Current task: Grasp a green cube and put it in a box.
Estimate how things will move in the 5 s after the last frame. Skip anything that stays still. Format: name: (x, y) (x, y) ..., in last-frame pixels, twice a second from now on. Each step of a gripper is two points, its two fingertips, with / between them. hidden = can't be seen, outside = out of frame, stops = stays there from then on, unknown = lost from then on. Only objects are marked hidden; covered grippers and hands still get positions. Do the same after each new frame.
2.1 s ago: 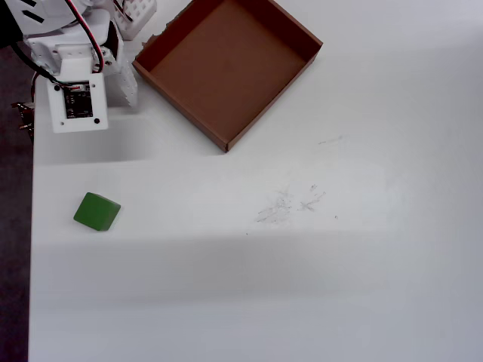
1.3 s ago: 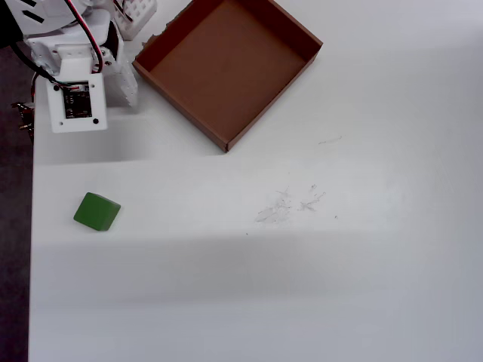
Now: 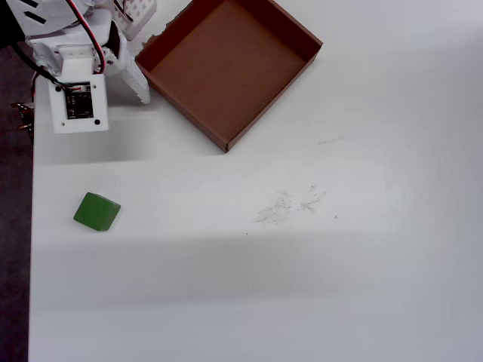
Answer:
green cube: (97, 211) (97, 211) (97, 211) (97, 211) (97, 211) (97, 211) (96, 211) (93, 212) (96, 200) (102, 181) hidden
white gripper: (148, 103)/(96, 108) (116, 126)/(47, 118) (112, 200)/(35, 181) (129, 219)/(66, 205) (126, 221)/(71, 207) (123, 223)/(76, 208) (118, 225)/(78, 209) (110, 226)/(78, 211) (112, 212)/(82, 200) (144, 167)/(111, 163) (192, 121)/(156, 126)

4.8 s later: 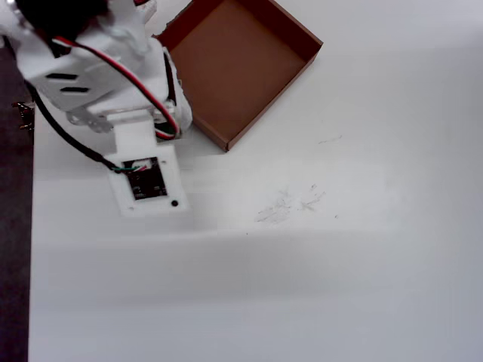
white gripper: (183, 130)/(148, 133) (204, 109)/(168, 116) (225, 87)/(189, 100) (246, 66)/(209, 83) (210, 104)/(161, 115) (181, 117)/(132, 124) (157, 113)/(115, 117) (132, 109)/(98, 109) (127, 108)/(94, 108) stops

